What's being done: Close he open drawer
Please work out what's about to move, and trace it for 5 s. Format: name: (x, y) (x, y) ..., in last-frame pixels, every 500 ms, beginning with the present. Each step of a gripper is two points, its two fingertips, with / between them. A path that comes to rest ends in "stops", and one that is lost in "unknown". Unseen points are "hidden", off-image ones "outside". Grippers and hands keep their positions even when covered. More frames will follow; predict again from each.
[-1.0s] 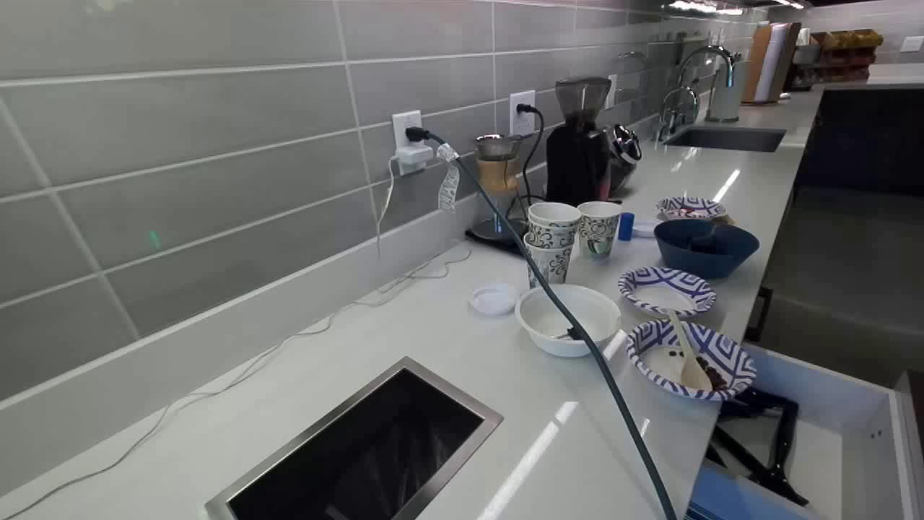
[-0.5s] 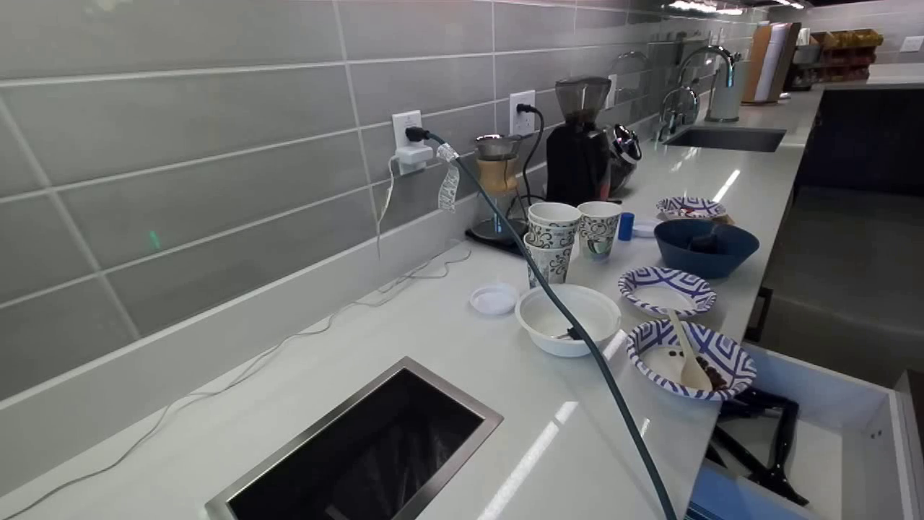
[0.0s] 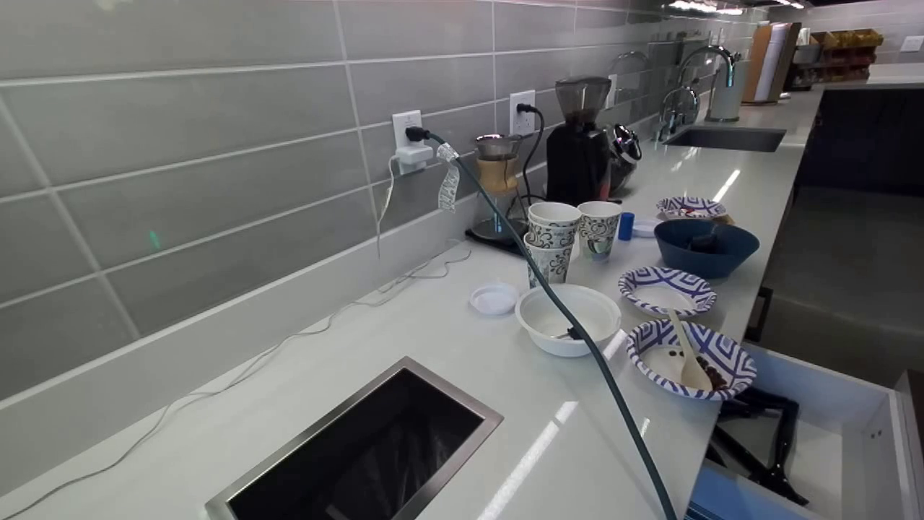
white drawer with dark front: (795, 454) (795, 454) (795, 454) (795, 454) (795, 454) (795, 454) (795, 454) (783, 449) (734, 434) (679, 417) (635, 403)
gripper: outside outside outside outside outside outside outside outside (860, 466)/(860, 467) (786, 431)/(786, 431) (742, 412)/(742, 412)

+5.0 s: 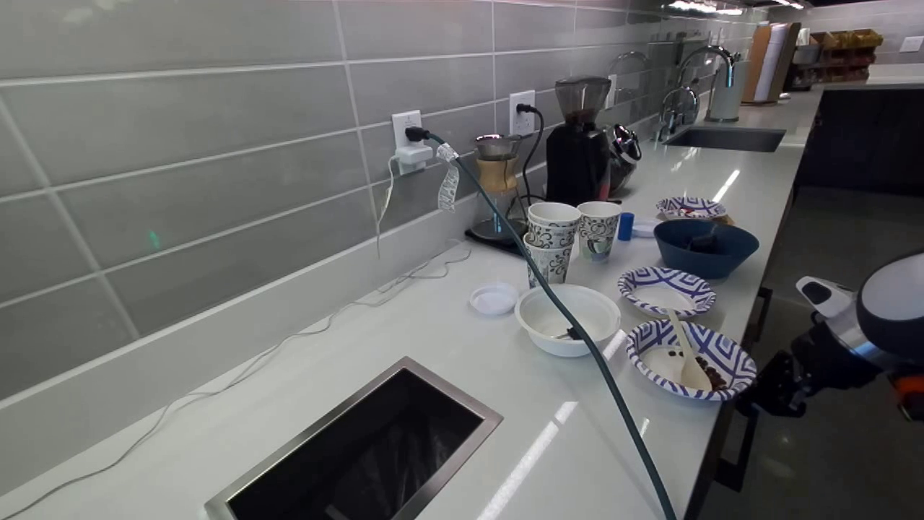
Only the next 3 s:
gripper: (742, 412)/(742, 412) (723, 405)/(723, 405) (751, 396)/(751, 396) (809, 392)/(809, 392) (823, 364)/(823, 364) outside outside

